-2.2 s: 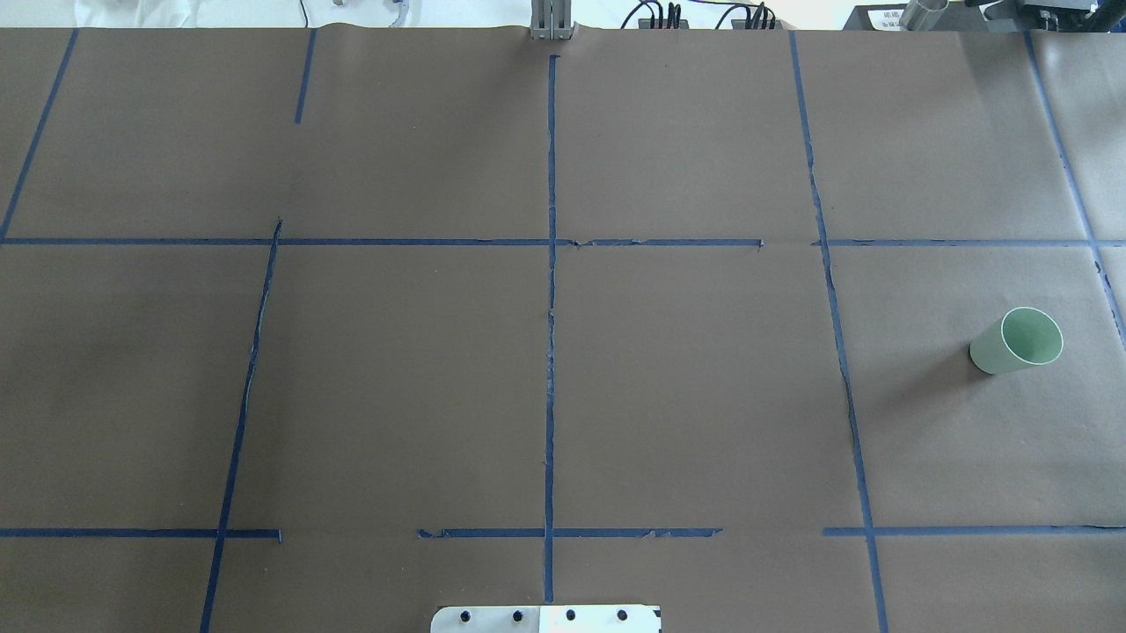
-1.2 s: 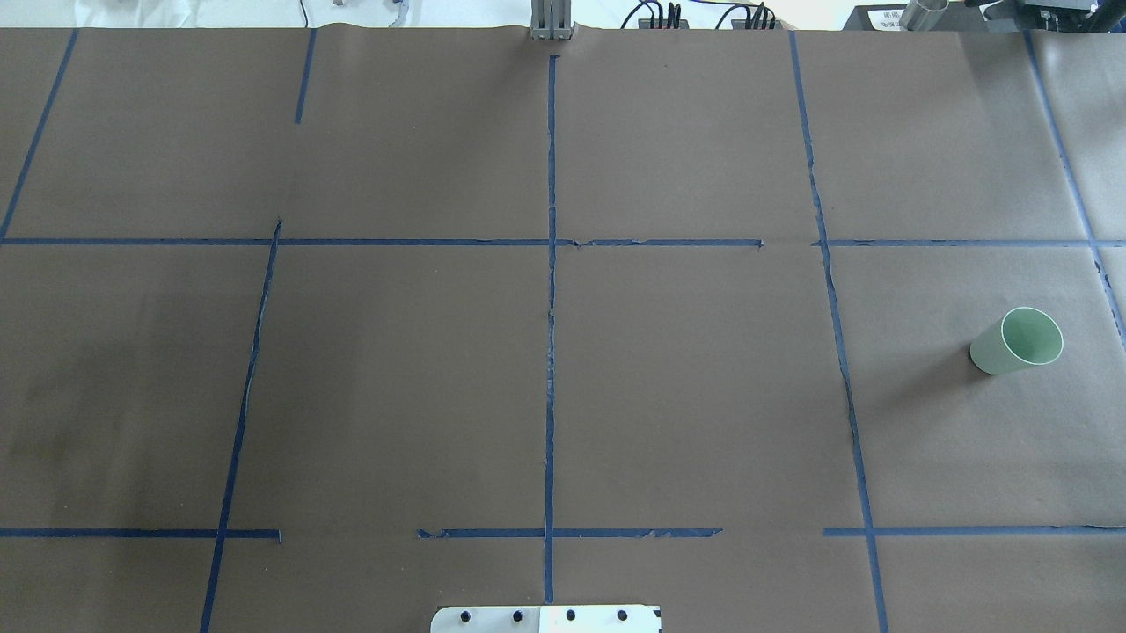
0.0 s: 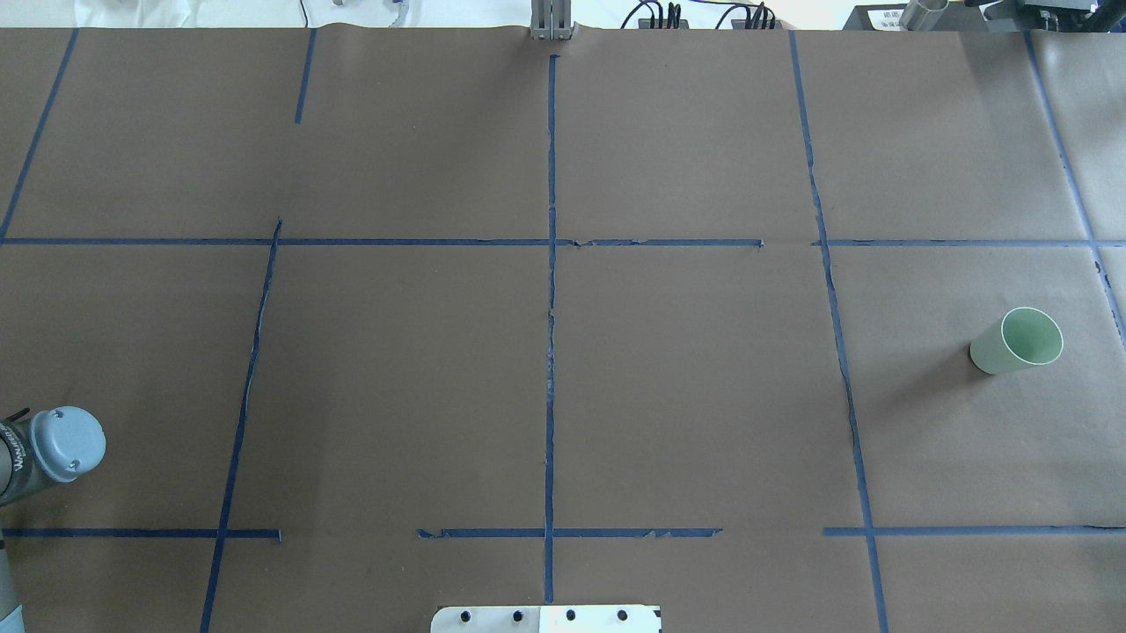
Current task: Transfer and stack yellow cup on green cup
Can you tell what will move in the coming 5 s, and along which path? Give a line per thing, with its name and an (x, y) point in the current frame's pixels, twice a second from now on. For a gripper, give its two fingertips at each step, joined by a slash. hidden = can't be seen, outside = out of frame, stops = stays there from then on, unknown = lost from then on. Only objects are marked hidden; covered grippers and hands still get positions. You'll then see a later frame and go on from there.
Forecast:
robot's left gripper: outside outside outside outside outside outside outside outside (17, 259)/(60, 228) (165, 173)/(213, 155) (329, 163)/(379, 165)
robot's right gripper: outside outside outside outside outside outside outside outside (1088, 284)/outside (995, 246)/(1046, 234) (870, 231)/(926, 226)

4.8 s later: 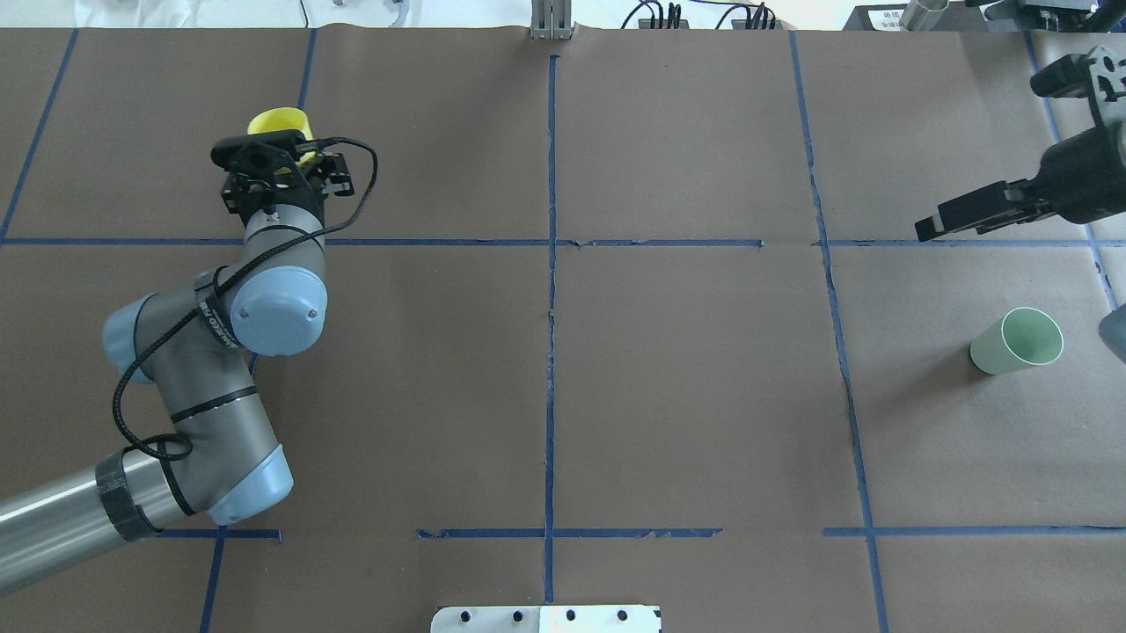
yellow cup: (281, 137) (393, 184) (475, 225) (516, 278) (548, 319) (554, 325) (557, 327) (560, 325) (563, 318) (569, 302) (593, 248)
robot's left gripper: (272, 153)/(323, 147) (405, 185)/(453, 198) (478, 232)/(518, 259) (519, 285)/(556, 319) (542, 308)/(578, 345) (544, 312)/(581, 349) (547, 310)/(585, 348) (550, 309)/(589, 346) (553, 307)/(592, 344) (546, 298)/(599, 347) (550, 294)/(606, 346)
robot's right gripper: (921, 232)/(975, 225) (786, 241)/(845, 237) (665, 243)/(733, 243) (583, 231)/(654, 241) (561, 249)/(633, 259) (554, 284)/(625, 292) (549, 307)/(618, 314) (559, 319)/(602, 322) (571, 320)/(591, 322) (586, 310)/(591, 311) (613, 255)/(617, 256)

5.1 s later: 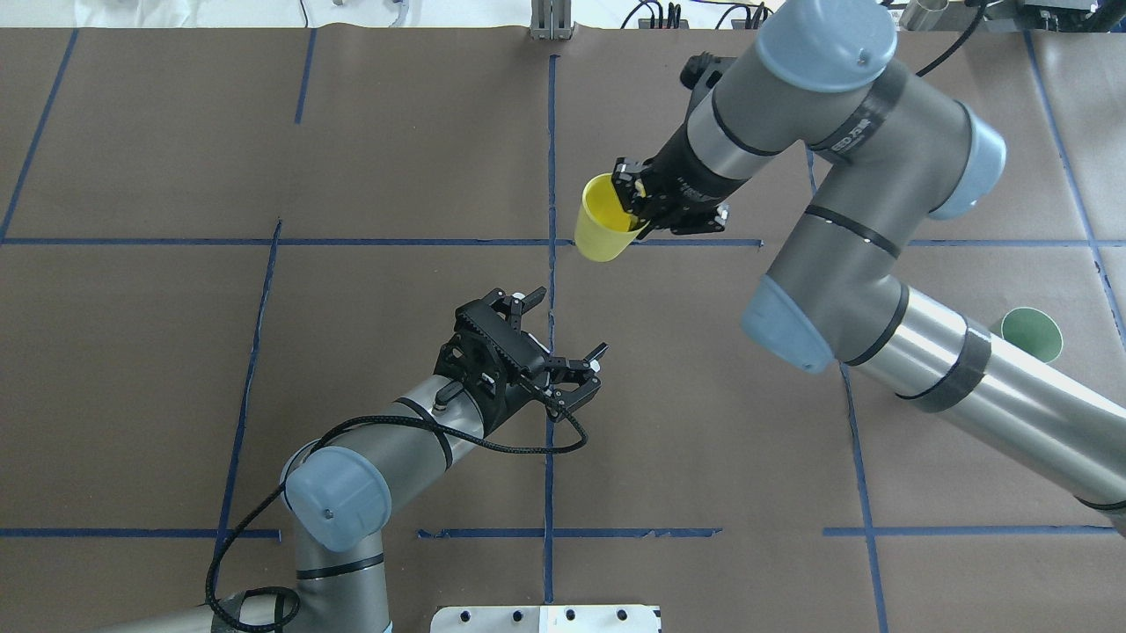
yellow cup: (607, 218) (772, 172) (926, 201) (1000, 263) (1048, 305) (1052, 312) (1036, 327) (1026, 336) stops
robot's left gripper: (550, 294)/(607, 346) (548, 286)/(607, 337) (549, 286)/(609, 332) (554, 285)/(614, 331) (554, 285)/(615, 331) (555, 285)/(616, 330) (568, 281)/(631, 326) (562, 284)/(624, 326) (539, 272)/(602, 308) (492, 246)/(556, 280) (363, 221)/(431, 250)
robot's right gripper: (637, 232)/(640, 233) (807, 188)/(810, 189) (979, 224)/(982, 225) (1065, 290)/(1068, 291) (1082, 310)/(1085, 311) (1086, 316)/(1090, 317) (1065, 307)/(1118, 319) (1053, 282)/outside (1076, 245)/outside (1113, 235)/outside outside

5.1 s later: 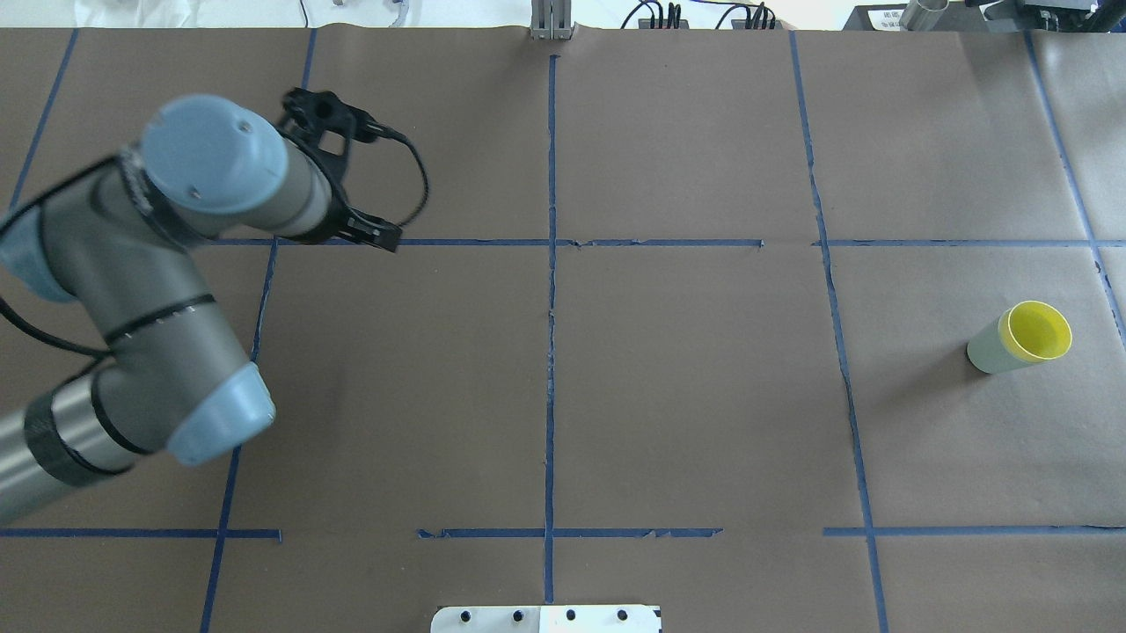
robot's left gripper: (313, 213)/(383, 237) (95, 184)/(170, 197) outside outside outside outside outside outside outside outside outside

